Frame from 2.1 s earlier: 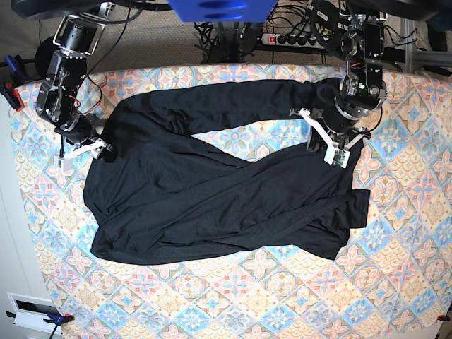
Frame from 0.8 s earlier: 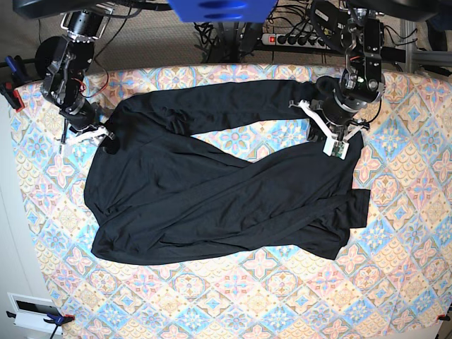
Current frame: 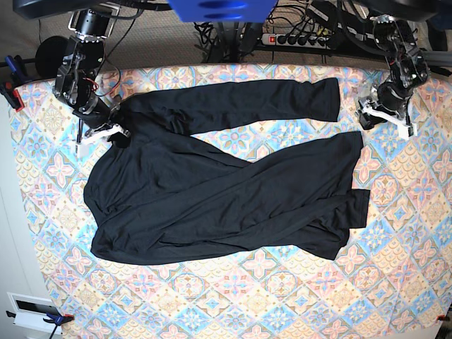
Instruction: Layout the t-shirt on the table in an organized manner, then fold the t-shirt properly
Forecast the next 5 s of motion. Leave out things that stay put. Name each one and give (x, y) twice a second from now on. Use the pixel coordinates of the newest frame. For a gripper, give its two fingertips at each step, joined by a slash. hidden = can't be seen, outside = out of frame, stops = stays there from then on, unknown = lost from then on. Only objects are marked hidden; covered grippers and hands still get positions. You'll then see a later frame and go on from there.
black long-sleeved t-shirt: (220, 178) (220, 178) (220, 178) (221, 177) (227, 171) (235, 165) stops
robot's left gripper: (373, 120)/(360, 125) (372, 136)/(360, 141) (356, 138)/(345, 143) (355, 136)/(354, 136) (386, 125)/(385, 125) (395, 130)/(390, 132) (399, 131)/(382, 137) (412, 150)/(403, 162) (419, 153)/(410, 167) (387, 172)/(380, 187) (391, 170)/(384, 185)
robot's right gripper: (132, 136)/(132, 135) (132, 136)/(132, 136) (132, 136)/(132, 136) (134, 130)/(133, 129) (132, 125)/(132, 125) (131, 125)/(130, 125) (127, 128)/(119, 125) (105, 147)/(97, 143) (126, 157)/(117, 155) stops

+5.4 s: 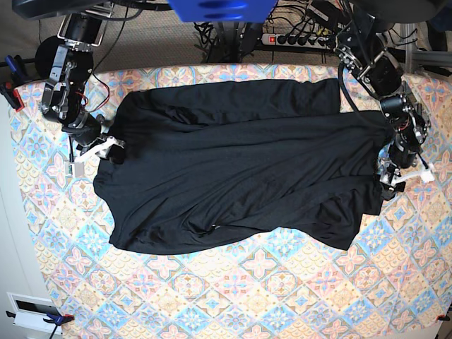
black long-sleeved t-shirt: (236, 165) (236, 165) (236, 167) (237, 168) (238, 174) stops
robot's left gripper: (385, 179)/(379, 195) (354, 203)/(354, 204) (317, 298)/(316, 298) (351, 306)/(351, 306) (384, 280)/(367, 297) (353, 213)/(324, 227) (363, 237)/(329, 240) (355, 232)/(336, 234) (372, 186)/(354, 191) (366, 160)/(349, 165) (376, 153)/(358, 159)
robot's right gripper: (125, 156)/(116, 153) (126, 155)/(117, 152) (126, 155)/(117, 152) (124, 162)/(115, 160) (125, 164)/(115, 161) (123, 180)/(111, 177) (141, 183)/(128, 181) (143, 204)/(130, 202) (157, 253)/(141, 252) (144, 242)/(127, 244) (141, 253)/(124, 255)

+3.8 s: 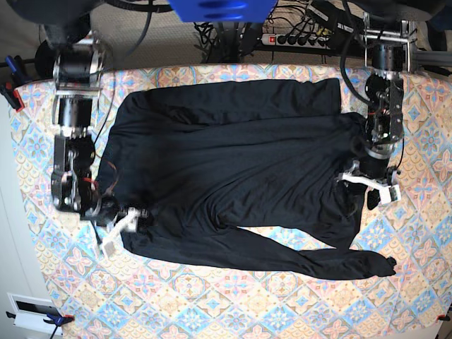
robot's left gripper: (365, 206)/(346, 209) (367, 167)/(350, 172) (364, 156)/(346, 161) (374, 145)/(356, 151) (366, 141)/(349, 146) (367, 150)/(350, 155) (365, 150)/(348, 156) (365, 145)/(348, 151) (365, 137)/(347, 142) (363, 132)/(345, 137) (359, 122)/(341, 125)
robot's right gripper: (153, 221)/(137, 220) (129, 235)/(112, 237) (138, 248)/(121, 250) (161, 237)/(144, 238) (91, 271)/(78, 263) (42, 165)/(28, 158) (101, 122)/(87, 120) (127, 122)/(114, 120) (107, 102)/(93, 99) (133, 93)/(119, 91) (139, 89)/(135, 89)

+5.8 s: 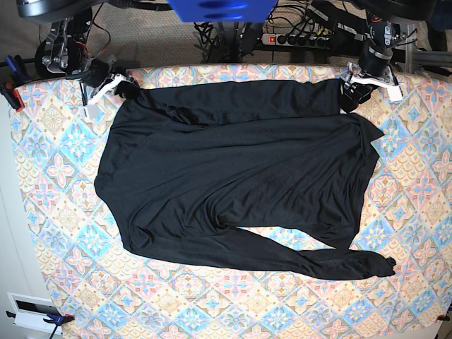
black long-sleeved t-shirt: (239, 174) (239, 174) (239, 174) (239, 174) (239, 175) (239, 176) (240, 183) (242, 189) stops
robot's left gripper: (354, 93)/(342, 101) (339, 89)/(328, 97) (327, 80)/(317, 86) (323, 86)/(323, 86) (315, 104)/(314, 104) (337, 114)/(336, 114) (349, 132)/(349, 133) (357, 156)/(357, 156) (361, 151)/(360, 151) (365, 146)/(364, 146) (372, 134)/(360, 141)
robot's right gripper: (139, 88)/(136, 88) (139, 88)/(136, 88) (139, 88)/(137, 88) (138, 87)/(138, 87) (138, 98)/(138, 98) (138, 107)/(138, 107) (136, 126)/(136, 126) (142, 158)/(142, 158) (152, 154)/(152, 154) (144, 150)/(144, 150) (159, 143)/(142, 145)

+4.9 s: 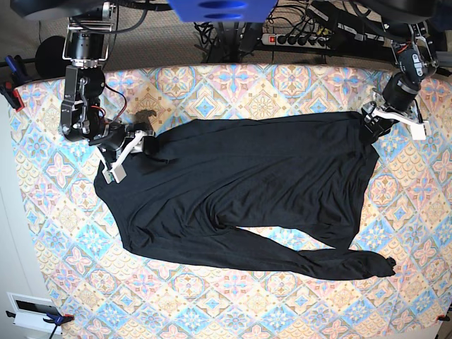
black long-sleeved t-shirt: (242, 191) (242, 191) (242, 191) (242, 191) (242, 191) (242, 190) (246, 188) (252, 185) stops
robot's left gripper: (372, 133)/(360, 140) (398, 128)/(388, 137) (407, 141)/(400, 153) (387, 122)/(378, 133) (391, 120)/(381, 132) (371, 135)/(359, 144) (362, 125)/(362, 126) (373, 102)/(373, 103) (373, 103)/(373, 103) (373, 102)/(373, 103) (376, 97)/(369, 104)
robot's right gripper: (155, 143)/(142, 145) (160, 168)/(138, 174) (125, 155)/(104, 156) (123, 148)/(102, 148) (127, 148)/(107, 148) (127, 148)/(107, 148) (127, 148)/(107, 148) (129, 143)/(109, 141) (133, 156)/(126, 146) (131, 151)/(130, 150) (131, 152)/(129, 150)

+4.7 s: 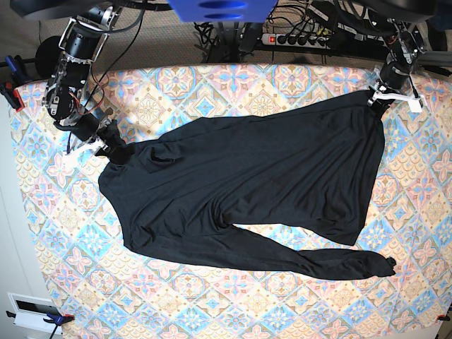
black long-sleeved t-shirt: (252, 185) (252, 185) (252, 185) (252, 185) (252, 185) (252, 185) (254, 182) (256, 177) (259, 172) (255, 168) (255, 166)
robot's left gripper: (373, 102)/(373, 103) (375, 94)/(369, 101) (368, 94)/(362, 101) (362, 96)/(351, 108) (352, 105)/(340, 116) (342, 104)/(341, 104) (356, 103)/(355, 103) (379, 100)/(379, 100) (378, 99)/(377, 100) (374, 97)/(373, 98) (367, 94)/(367, 94)
robot's right gripper: (131, 152)/(129, 150) (131, 152)/(129, 149) (131, 151)/(129, 149) (131, 151)/(129, 149) (131, 151)/(129, 149) (130, 150)/(130, 149) (124, 144)/(124, 143) (119, 141)/(119, 140) (115, 129)/(115, 129) (108, 117)/(108, 117) (106, 121)/(106, 121)

